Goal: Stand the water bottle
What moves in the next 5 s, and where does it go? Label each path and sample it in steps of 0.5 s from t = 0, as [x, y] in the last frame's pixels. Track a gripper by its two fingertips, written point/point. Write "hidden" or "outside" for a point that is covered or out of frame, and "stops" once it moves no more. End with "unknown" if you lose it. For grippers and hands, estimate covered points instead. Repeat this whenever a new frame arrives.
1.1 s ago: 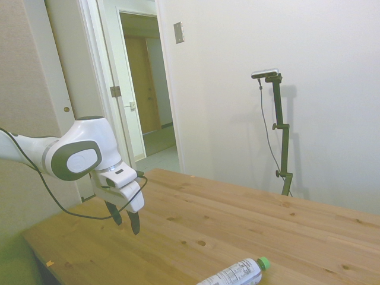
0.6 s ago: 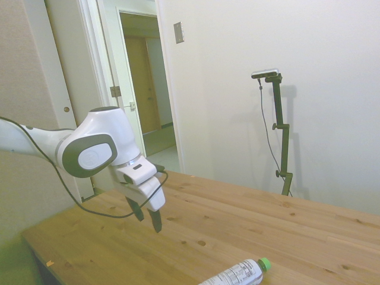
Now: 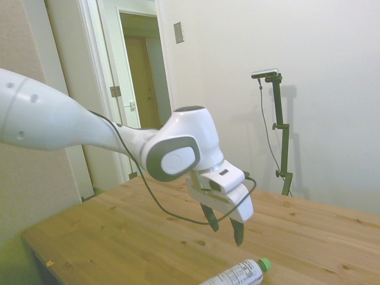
white water bottle with green cap: [233, 280] [230, 278] [227, 276] [223, 274] [217, 264] [200, 219] [197, 185] [216, 170] [234, 172] [245, 181] [249, 188]
gripper: [236, 240]/[215, 227] [264, 267]/[242, 252] [269, 274]/[247, 257] [264, 273]/[247, 260] [249, 259]/[243, 254] [222, 197]/[218, 193] [212, 165]/[209, 162] [228, 136]/[226, 134] [247, 158]/[246, 155] [251, 159]/[249, 157] [255, 167]/[253, 164]

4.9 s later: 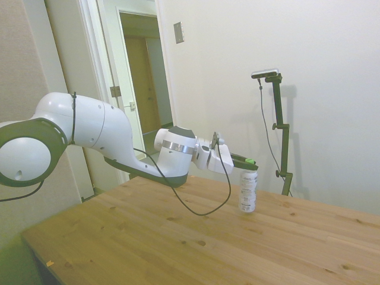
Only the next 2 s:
gripper: [254, 167]/[253, 164] [255, 171]/[254, 168] [256, 171]/[254, 168] [250, 170]/[248, 163] [213, 166]/[208, 158]

